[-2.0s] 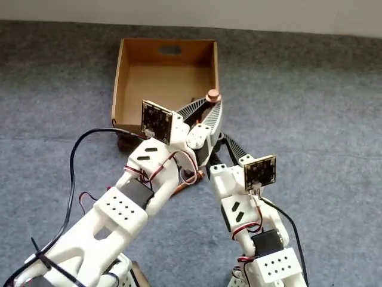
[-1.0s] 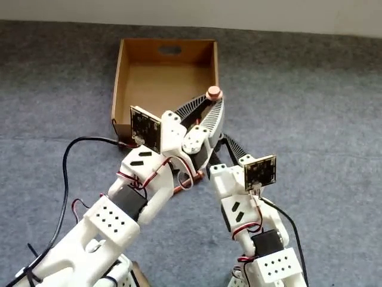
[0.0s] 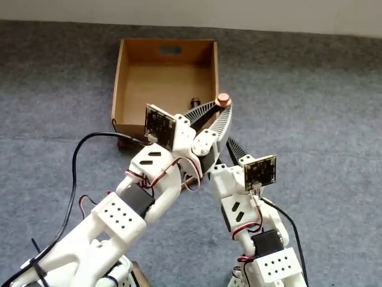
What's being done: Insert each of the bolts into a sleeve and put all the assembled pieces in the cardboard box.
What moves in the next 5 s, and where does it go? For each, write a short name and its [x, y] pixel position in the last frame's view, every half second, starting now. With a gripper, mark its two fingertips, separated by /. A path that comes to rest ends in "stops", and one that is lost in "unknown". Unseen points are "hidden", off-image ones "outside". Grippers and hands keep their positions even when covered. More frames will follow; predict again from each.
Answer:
copper bolt: [215, 114] [213, 112] [211, 110] [209, 109] [211, 116] [211, 118] [211, 125] [209, 133] [205, 139] [208, 139] [209, 139]
black sleeve: hidden hidden hidden [217, 142] hidden hidden hidden hidden [205, 143] [207, 142] [209, 141]
left gripper: [216, 102]/[230, 105] [213, 101]/[227, 104] [210, 99]/[224, 102] [208, 97]/[221, 101] [212, 104]/[226, 108] [214, 107]/[227, 111] [213, 115]/[227, 119] [210, 123]/[223, 128] [204, 127]/[218, 133] [206, 128]/[222, 136] [207, 128]/[224, 137]

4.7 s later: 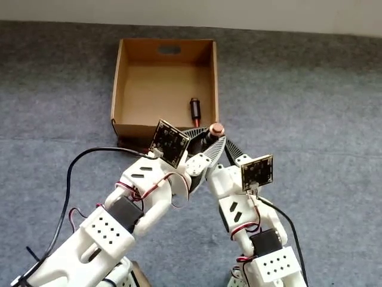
copper bolt: [209, 139] [209, 139] [211, 144] [212, 145] [212, 154] [217, 127] [223, 101] [202, 80] [195, 74] [185, 92] [183, 109]
black sleeve: [209, 141] [209, 141] [211, 143] [212, 144] [212, 153] [217, 127] [223, 101] [202, 78] hidden hidden hidden
left gripper: [207, 129]/[225, 137] [207, 128]/[224, 136] [205, 129]/[228, 141] [164, 113]/[171, 112] [111, 154]/[119, 155] [115, 163]/[122, 164] [118, 172]/[125, 173] stops
right gripper: [205, 142]/[222, 137] [205, 142]/[222, 137] [203, 140]/[221, 137] [203, 139]/[221, 137] [204, 149]/[221, 147] [208, 124]/[227, 122] [212, 98]/[233, 96] [194, 81]/[211, 78] [188, 78]/[203, 75] [178, 95]/[192, 91] [177, 108]/[190, 106]

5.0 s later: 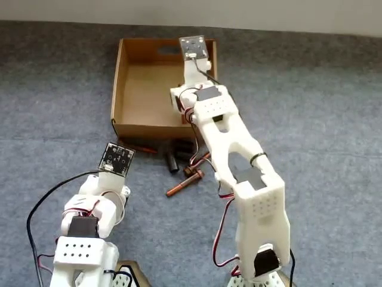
copper bolt: [183, 109] [184, 111] [184, 112] hidden hidden hidden hidden [192, 112] stops
right gripper: [177, 108]/[190, 106] [178, 111]/[190, 108] [177, 111]/[190, 109] [178, 115]/[192, 112] [183, 109]/[197, 105] [184, 104]/[199, 101] [183, 100]/[198, 97] [182, 96]/[197, 94] [182, 91]/[197, 89] [183, 86]/[199, 83] [183, 80]/[201, 78]

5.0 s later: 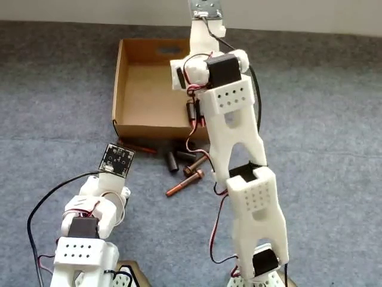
right gripper: [183, 80]/[201, 78] [189, 118]/[206, 114] [178, 157]/[194, 151] [165, 168]/[179, 161] [168, 162]/[180, 157] [203, 161]/[215, 158] [247, 178]/[261, 177] [247, 195]/[260, 195] [245, 194]/[258, 193] [241, 191]/[254, 189] [244, 185]/[258, 183]

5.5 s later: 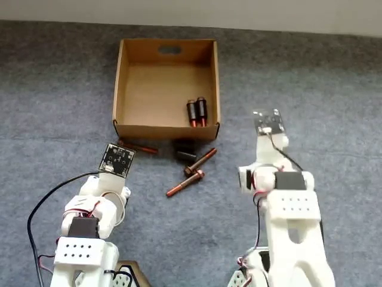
left gripper: [118, 172]/[125, 174] [116, 165]/[123, 167] [118, 160]/[127, 159] [121, 156]/[132, 151] [125, 152]/[136, 142] [125, 152]/[137, 142] [125, 153]/[136, 144] [124, 154]/[134, 145] [124, 154]/[133, 147] [124, 159]/[132, 153] [122, 170]/[131, 165]
right gripper: [248, 179]/[263, 178] [233, 176]/[250, 174] [230, 176]/[248, 174] stops

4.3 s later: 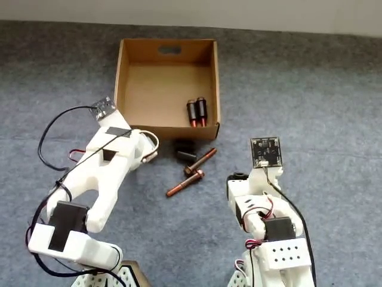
copper bolt: hidden hidden [127, 178] [135, 184] [143, 190] [143, 190] [143, 190] [140, 177] [139, 144] [138, 100] [175, 104]
black sleeve: [240, 181] [240, 181] [240, 181] [240, 181] [240, 181] [240, 181] [241, 180] [241, 180] [229, 169] [205, 141] [209, 138]
left gripper: [124, 154]/[132, 148] [123, 166]/[131, 160] [121, 177]/[131, 173] [130, 178]/[141, 179] [140, 180]/[151, 185] [141, 171]/[156, 178] [143, 173]/[155, 178] [140, 159]/[151, 164] [138, 129]/[150, 132] [131, 90]/[147, 90] [173, 91]/[191, 91]
right gripper: [230, 178]/[248, 176] [230, 178]/[248, 176] [230, 178]/[248, 176] [230, 178]/[248, 176] [230, 178]/[248, 176] [230, 178]/[248, 176] [231, 177]/[249, 175] [232, 177]/[250, 175] [220, 164]/[238, 163] [196, 136]/[214, 133] [200, 134]/[218, 130]

